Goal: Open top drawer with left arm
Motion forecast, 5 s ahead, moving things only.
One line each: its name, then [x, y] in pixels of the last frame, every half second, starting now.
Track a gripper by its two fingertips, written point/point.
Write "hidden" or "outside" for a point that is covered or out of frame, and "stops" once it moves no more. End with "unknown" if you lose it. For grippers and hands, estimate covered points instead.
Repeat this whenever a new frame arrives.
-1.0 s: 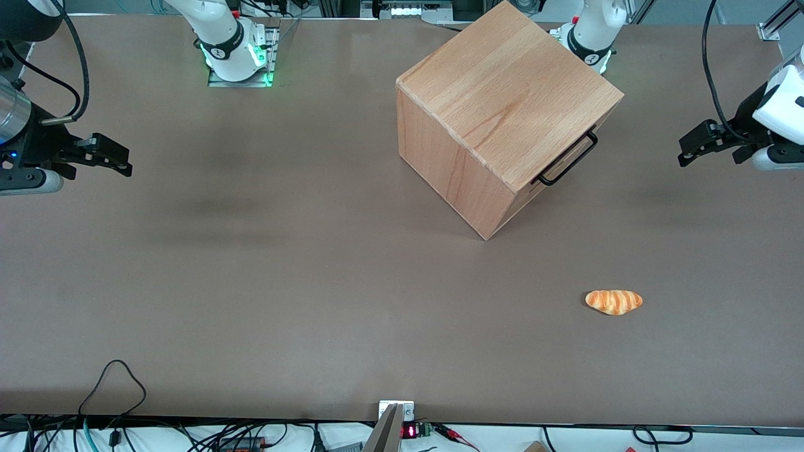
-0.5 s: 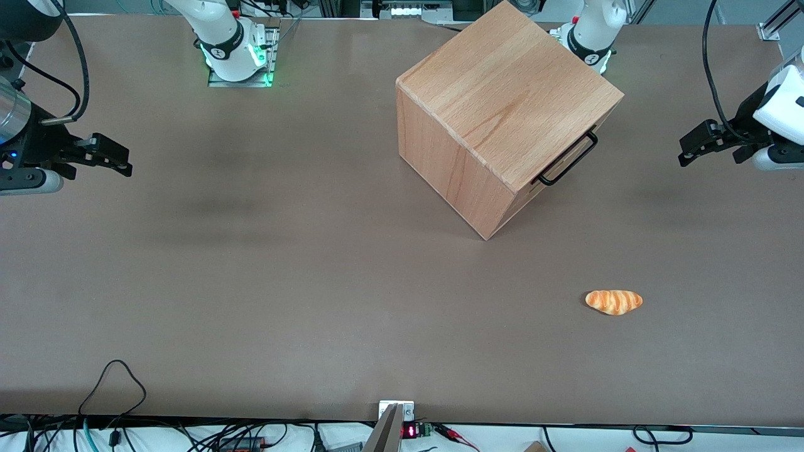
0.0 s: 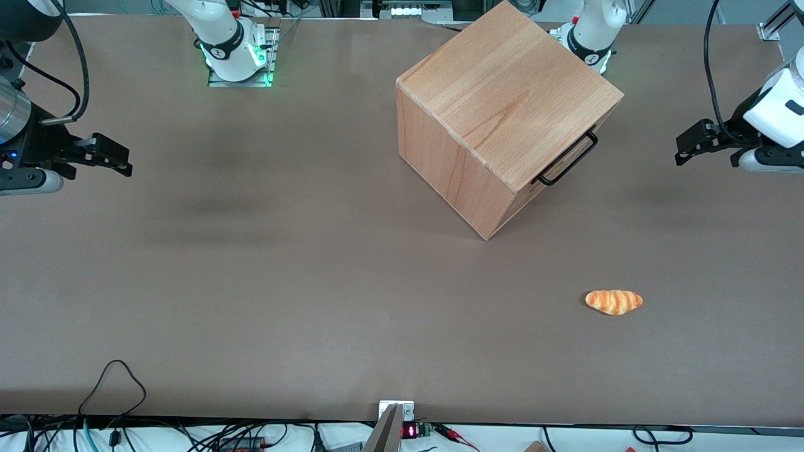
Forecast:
right gripper: [677, 162]/[677, 146] [651, 160]/[653, 143] [614, 156]/[616, 140] [594, 156]/[597, 143] [583, 158]/[586, 144] [576, 155]/[581, 143] [570, 153]/[575, 142] [569, 156]/[575, 144] [568, 158]/[574, 146] [564, 160]/[570, 150] [561, 163]/[567, 153]

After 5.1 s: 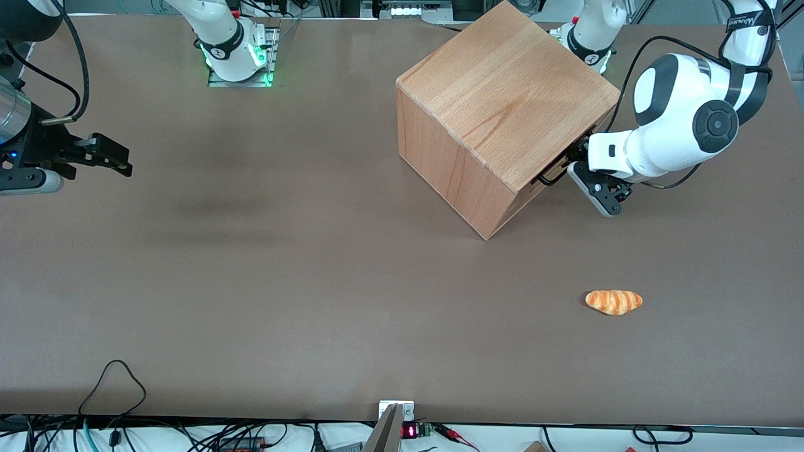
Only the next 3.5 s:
wooden top drawer with black handle: [516, 129] [518, 131] [538, 149] [557, 166] [576, 182] [590, 195] stops
right gripper: [560, 163]/[567, 153] [563, 164]/[568, 156] [583, 183]/[588, 175] [602, 200]/[607, 191] [621, 216]/[625, 207] [635, 228]/[639, 218] [639, 224]/[643, 211] [646, 212]/[651, 196]

